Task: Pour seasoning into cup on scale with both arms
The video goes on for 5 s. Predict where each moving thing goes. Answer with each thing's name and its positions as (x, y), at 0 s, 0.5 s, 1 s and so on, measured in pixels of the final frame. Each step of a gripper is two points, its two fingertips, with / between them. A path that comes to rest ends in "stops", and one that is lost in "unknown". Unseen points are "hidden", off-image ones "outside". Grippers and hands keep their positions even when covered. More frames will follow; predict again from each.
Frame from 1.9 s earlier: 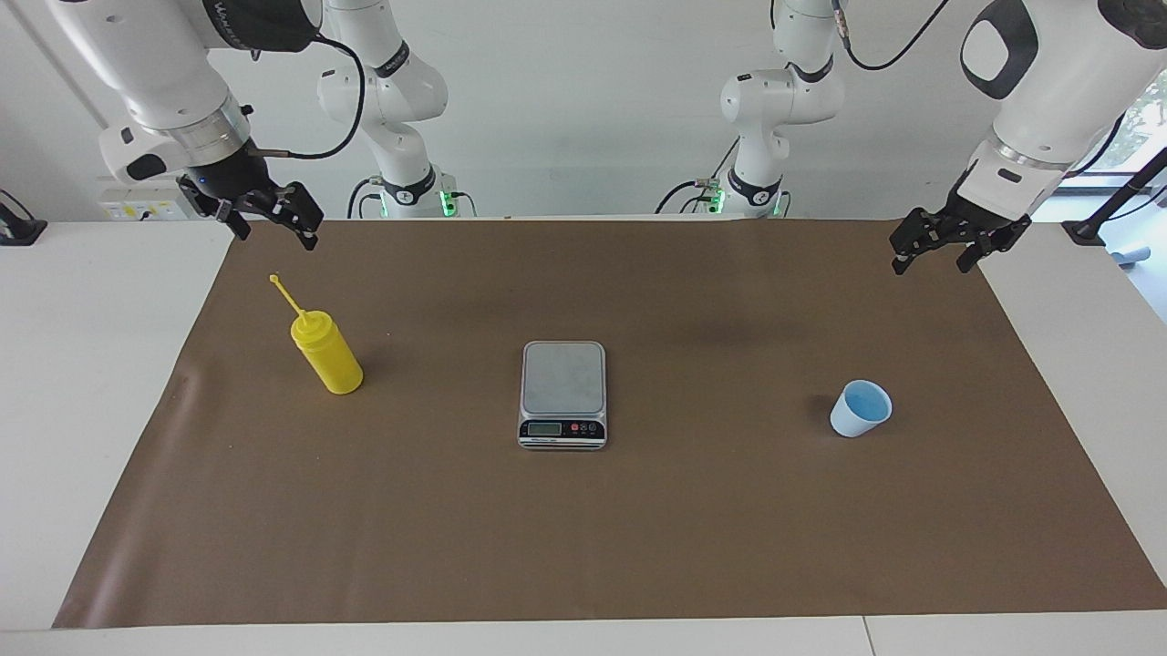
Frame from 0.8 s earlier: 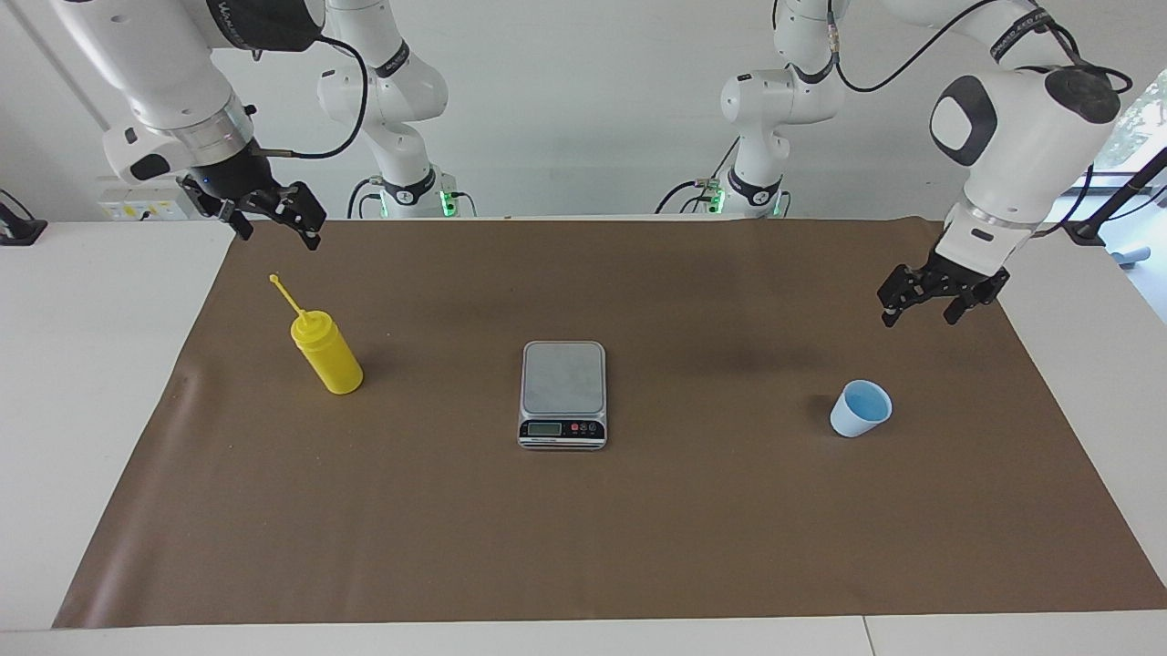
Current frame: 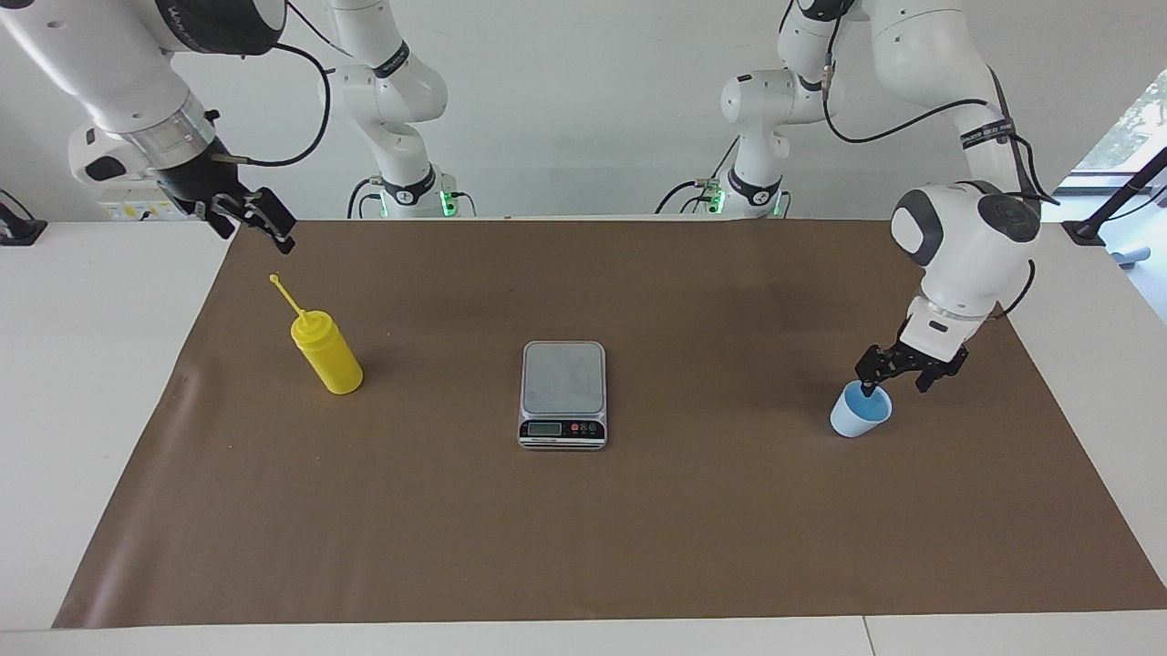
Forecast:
yellow squeeze bottle: (325, 350) (325, 350) (325, 350) (325, 350) (325, 350) (325, 350) (325, 350) (325, 350) (331, 353) (369, 366) (434, 373)
light blue cup: (861, 408) (861, 408) (868, 403) (750, 376) (641, 361) (573, 365) stops
robot's left gripper: (868, 390)/(919, 386) (867, 409)/(899, 405) (884, 402)/(886, 401) (779, 372)/(782, 371) (654, 349)/(656, 348) (590, 359)/(592, 358) (572, 368)/(594, 362) (587, 337)/(637, 326) (693, 337)/(745, 327) (819, 331)/(874, 325) (881, 291)/(939, 290)
robot's right gripper: (231, 233)/(286, 247) (257, 228)/(261, 265) (243, 267)/(221, 316) (222, 315)/(208, 369) (234, 342)/(225, 388) (275, 338)/(266, 381) (316, 329)/(307, 371) (336, 333)/(327, 375) (343, 344)/(336, 372) (373, 358)/(366, 389) (436, 367)/(432, 395)

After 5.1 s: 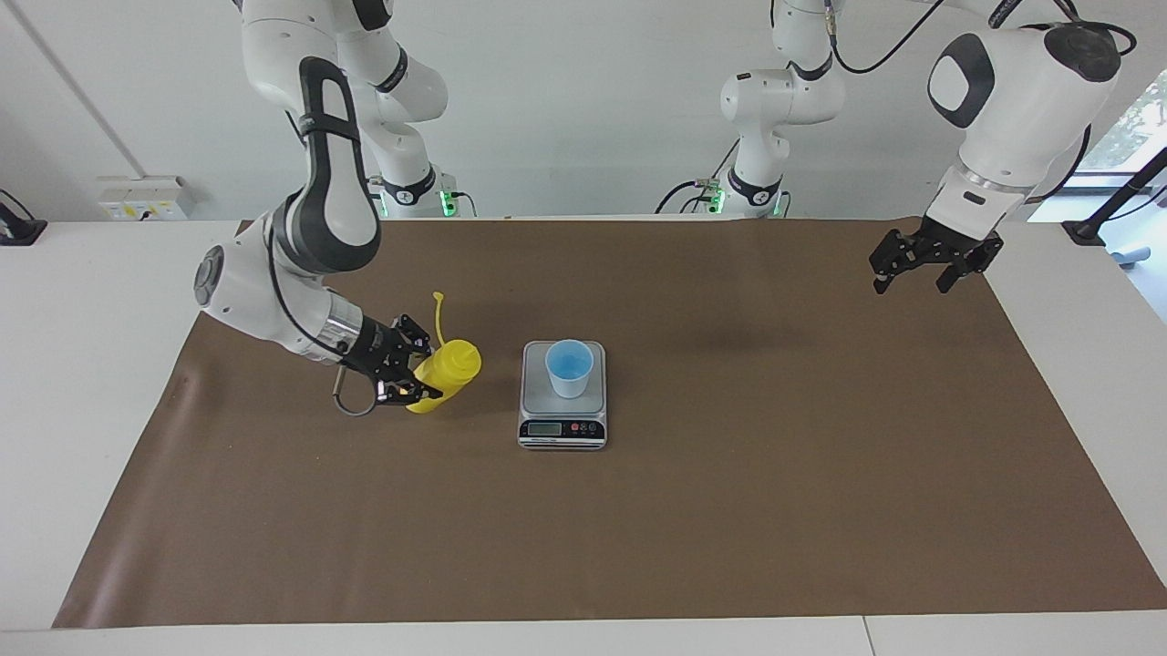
yellow squeeze bottle: (443, 374) (483, 366) (489, 368) (480, 363) (483, 360) (483, 362) (467, 364) (454, 364) (383, 349) (284, 321) (310, 316)
robot's left gripper: (883, 286)/(943, 285) (899, 252)/(961, 252) stops
robot's right gripper: (443, 367)/(439, 394) (478, 359)/(476, 386) (485, 358)/(486, 384) (471, 353)/(474, 379) (478, 348)/(483, 373) (470, 352)/(474, 378) (464, 351)/(468, 378) (450, 352)/(448, 380) (375, 340)/(366, 370) (294, 313)/(283, 343) (327, 308)/(315, 334)

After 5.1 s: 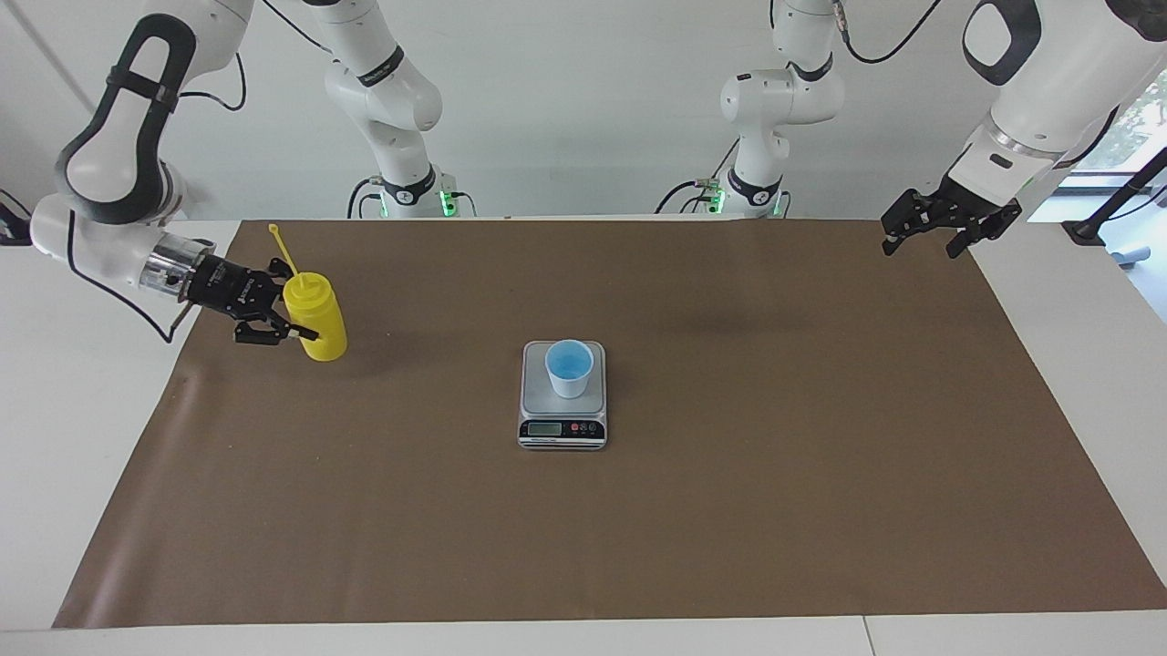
robot's right gripper: (329, 310)/(318, 336) (339, 326)/(329, 349) (338, 326)/(327, 348) (339, 329)/(328, 352) (338, 328)/(325, 356) (319, 313)/(299, 355) (273, 285)/(253, 325) (217, 260)/(208, 298) (251, 234)/(259, 273) (267, 228)/(288, 258) (265, 233)/(314, 251)

